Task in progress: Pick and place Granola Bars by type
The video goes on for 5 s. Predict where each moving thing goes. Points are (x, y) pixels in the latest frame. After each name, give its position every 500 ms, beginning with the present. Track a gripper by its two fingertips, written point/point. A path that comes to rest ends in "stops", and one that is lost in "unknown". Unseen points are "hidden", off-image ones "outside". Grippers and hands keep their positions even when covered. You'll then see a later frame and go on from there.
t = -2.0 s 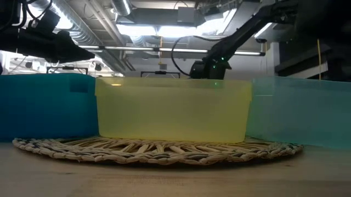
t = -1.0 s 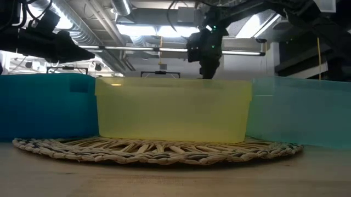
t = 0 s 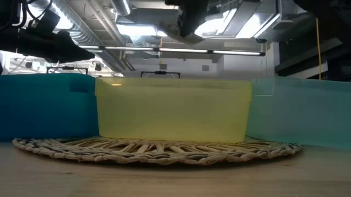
green and white granola bar: (180, 33) (168, 19) (165, 36) (163, 61) hidden hidden hidden hidden hidden hidden hidden
robot's right gripper: (183, 37)/(182, 41) (167, 23)/(166, 28) (162, 36)/(161, 40) (167, 65)/(165, 69) (169, 99)/(167, 101) (175, 116)/(174, 118) (181, 127)/(180, 128) (181, 119)/(182, 124) (185, 100)/(187, 107) (183, 84)/(185, 89) (183, 86)/(186, 90)

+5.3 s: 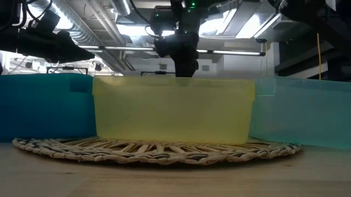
robot's right gripper: (179, 86)/(183, 90) (177, 86)/(181, 90) (177, 87)/(182, 90) (178, 87)/(182, 90) (189, 67)/(193, 69) (179, 65)/(179, 67) (178, 82)/(177, 84) (183, 103)/(183, 104) (189, 116)/(189, 117) (189, 124)/(190, 125) (188, 127)/(190, 128)

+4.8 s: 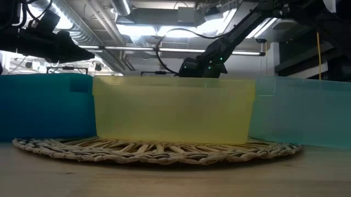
orange and blue granola bar: hidden hidden hidden hidden (178, 57) (178, 36) (177, 41) (175, 60) hidden hidden hidden
robot's right gripper: (189, 128)/(191, 128) (187, 127)/(188, 127) (187, 113)/(188, 113) (186, 85)/(187, 86) (189, 60)/(190, 61) (191, 34)/(192, 36) (196, 48)/(196, 50) (191, 82)/(191, 84) (199, 120)/(199, 121) (192, 121)/(193, 122) (179, 90)/(181, 95)

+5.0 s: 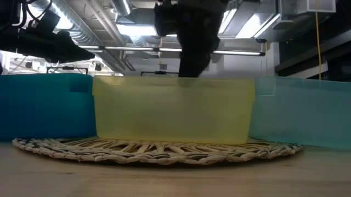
robot's right gripper: (179, 90)/(181, 95) (170, 55)/(172, 59) (170, 47)/(172, 52) (174, 57)/(176, 61) (171, 97)/(171, 97) (175, 121)/(176, 120) (176, 126)/(177, 125) (176, 125)/(176, 126) (176, 117)/(177, 118) (181, 90)/(182, 91) (182, 58)/(183, 60)

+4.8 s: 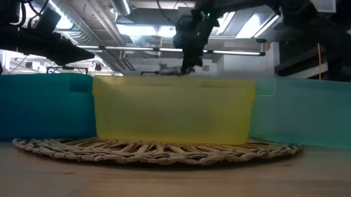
silver granola bar: (175, 71) (169, 50) (167, 30) (170, 18) (169, 13) (167, 7) (167, 5) (153, 16) (128, 35) (104, 54) hidden
robot's left gripper: (91, 53)/(94, 56) (91, 49)/(95, 43) (93, 42)/(95, 33) (118, 5)/outside outside (171, 5)/outside outside outside (146, 4)/(147, 3) (117, 44)/(118, 43) (87, 96)/(88, 96)
robot's right gripper: (183, 72)/(184, 73) (174, 37)/(174, 39) (177, 39)/(176, 41) (176, 19)/(176, 21) (174, 12)/(174, 14) (174, 9)/(174, 10) (174, 9)/(174, 10) (178, 3)/(177, 8) (207, 11)/(207, 15) (211, 19)/(211, 23) (211, 19)/(211, 22)

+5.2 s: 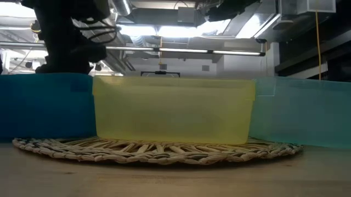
robot's left gripper: (82, 104)/(83, 104) (72, 125)/(73, 125) (71, 120)/(80, 120) (107, 82)/(119, 76) (130, 68)/(140, 63) (129, 86)/(137, 84) (126, 106)/(133, 106) (128, 116)/(136, 117) (128, 122)/(135, 122) (133, 121)/(133, 121) (144, 100)/(144, 100)
robot's right gripper: (211, 19)/(211, 22) (211, 19)/(211, 22) (213, 21)/(212, 24) (213, 21)/(212, 25) (213, 21)/(212, 25) (209, 28)/(209, 32) (206, 30)/(207, 34) (206, 30)/(207, 34) (206, 30)/(207, 34) (207, 31)/(207, 35) (208, 32)/(208, 36)

